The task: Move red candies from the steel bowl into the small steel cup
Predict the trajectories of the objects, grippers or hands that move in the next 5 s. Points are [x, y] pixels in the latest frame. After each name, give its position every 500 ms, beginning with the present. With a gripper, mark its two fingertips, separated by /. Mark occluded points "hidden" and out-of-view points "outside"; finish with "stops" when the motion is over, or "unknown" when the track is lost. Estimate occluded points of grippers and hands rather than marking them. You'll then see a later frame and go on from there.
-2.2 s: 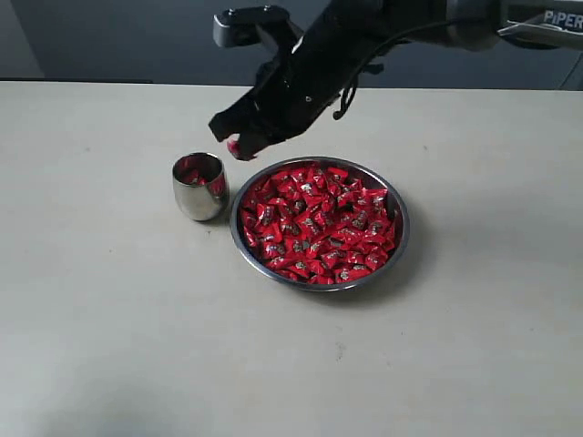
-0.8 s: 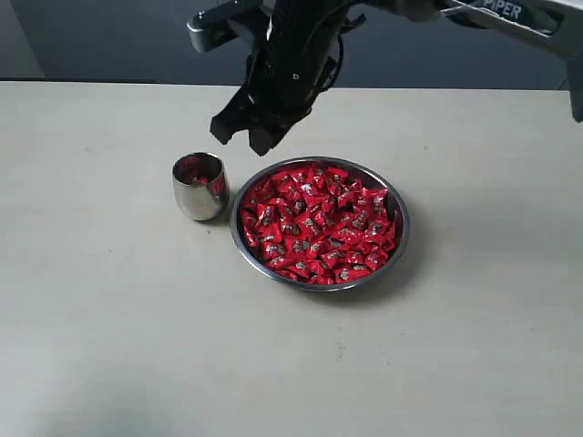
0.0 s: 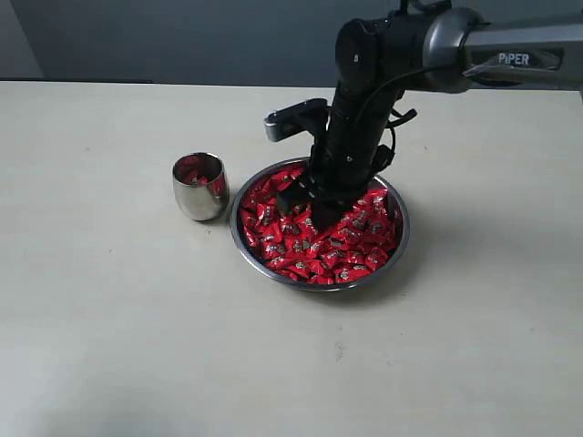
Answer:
red wrapped candy: [332, 258] [332, 258] [332, 259] hidden hidden hidden hidden [195, 177] [195, 177] hidden [198, 177]
robot's right gripper: [311, 232]/[322, 226] [299, 256]/[325, 240] [309, 269]/[334, 251] [312, 279]/[336, 261] [329, 249]/[330, 248] [241, 156]/[242, 156] [180, 162]/[180, 162] [191, 177]/[192, 177] [191, 177]/[192, 176] [178, 183]/[205, 170] [204, 135]/[233, 118]

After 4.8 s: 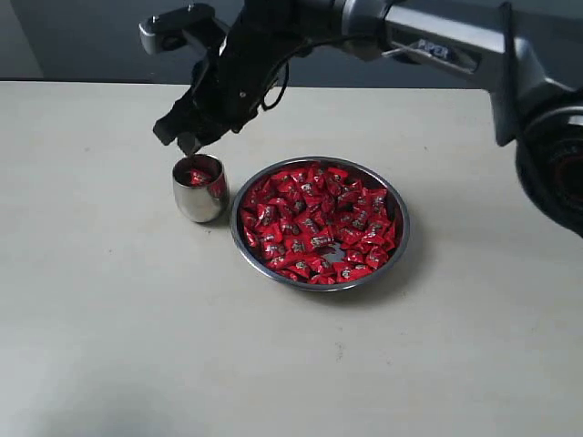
red wrapped candy: [320, 240] [320, 240] [320, 240] hidden hidden hidden hidden [317, 246] [278, 172] [200, 158] [202, 174]
robot's right gripper: [175, 152]/[204, 138] [257, 186]/[281, 169] [298, 238]/[320, 221] [306, 251]/[329, 237] [307, 258]/[319, 251] [308, 225]/[308, 225] [298, 252]/[327, 235] [309, 253]/[316, 249] [289, 174]/[289, 173] [195, 155]/[196, 154] [193, 175]/[195, 174]

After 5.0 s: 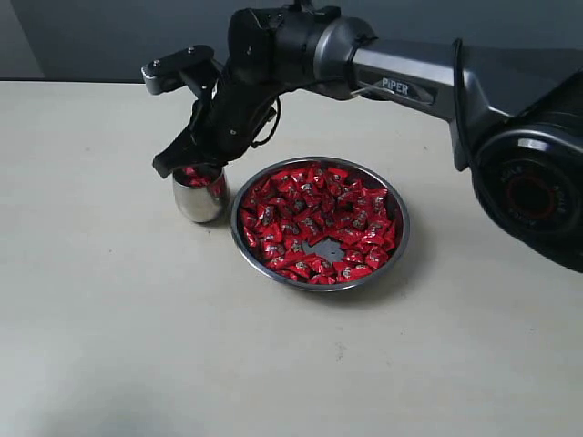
red wrapped candy: [309, 226] [309, 226] [309, 226] [309, 226] [309, 226] hidden [312, 237] [311, 239] hidden hidden hidden
robot's right gripper: [193, 175]/[195, 174] [184, 145]/[200, 137] [276, 138]/[288, 131] [324, 194]/[336, 188] [301, 230]/[312, 226] [298, 237]/[308, 233] [287, 239]/[317, 226] [296, 239]/[310, 233] [289, 197]/[304, 191] [180, 141]/[198, 135] [182, 183]/[197, 176]

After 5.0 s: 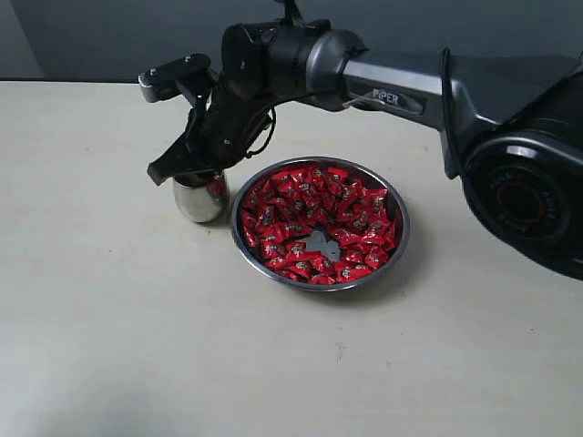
red wrapped candy: [347, 237] [347, 237] [347, 237] [347, 237] [347, 237] [346, 243] [342, 244] [337, 245] [288, 186] [209, 163] [200, 168]
robot's right gripper: [182, 183]/[197, 176] [181, 176]/[208, 161] [232, 163]/[261, 148] [311, 214]/[339, 200] [341, 222]/[366, 207] [337, 251]/[362, 235] [316, 249]/[342, 236] [319, 248]/[330, 243] [309, 196]/[321, 192] [179, 158]/[192, 154] [178, 177]/[192, 172]

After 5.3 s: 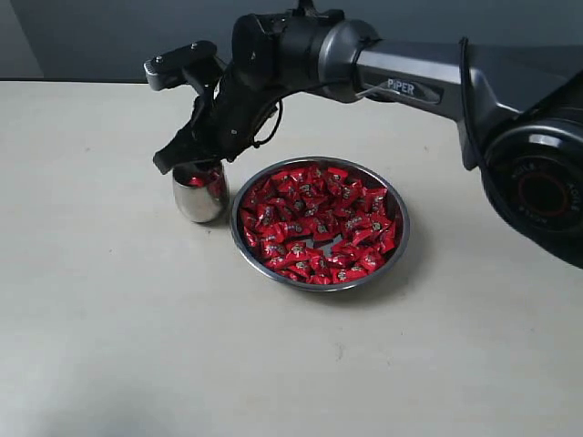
red wrapped candy: [319, 229] [319, 229] [319, 229] [319, 229] [319, 229] [319, 229] [319, 231] [316, 236] [302, 211] [278, 158] [183, 158]
robot's right gripper: [180, 176]/[207, 163] [180, 125]/[209, 111] [197, 170]/[223, 155] [203, 173]/[229, 158] [240, 155]/[267, 136] [297, 217]/[323, 200] [286, 234]/[312, 220] [290, 242]/[315, 232] [300, 230]/[313, 224] [251, 156]/[265, 151] [159, 153]/[174, 147]

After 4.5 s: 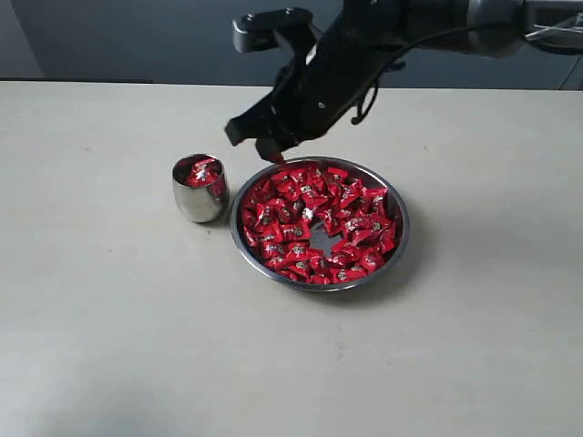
red wrapped candy: [278, 158] [183, 158] hidden [191, 175] stops
robot's right gripper: [251, 156]/[265, 151] [159, 153]/[174, 147] [170, 179]/[183, 172] [166, 171]/[190, 158] [217, 119]/[244, 105] [327, 182]/[353, 169] [319, 215]/[344, 204] [313, 231]/[336, 220] [312, 230]/[335, 220] [308, 231]/[331, 222] [319, 217]/[330, 212]

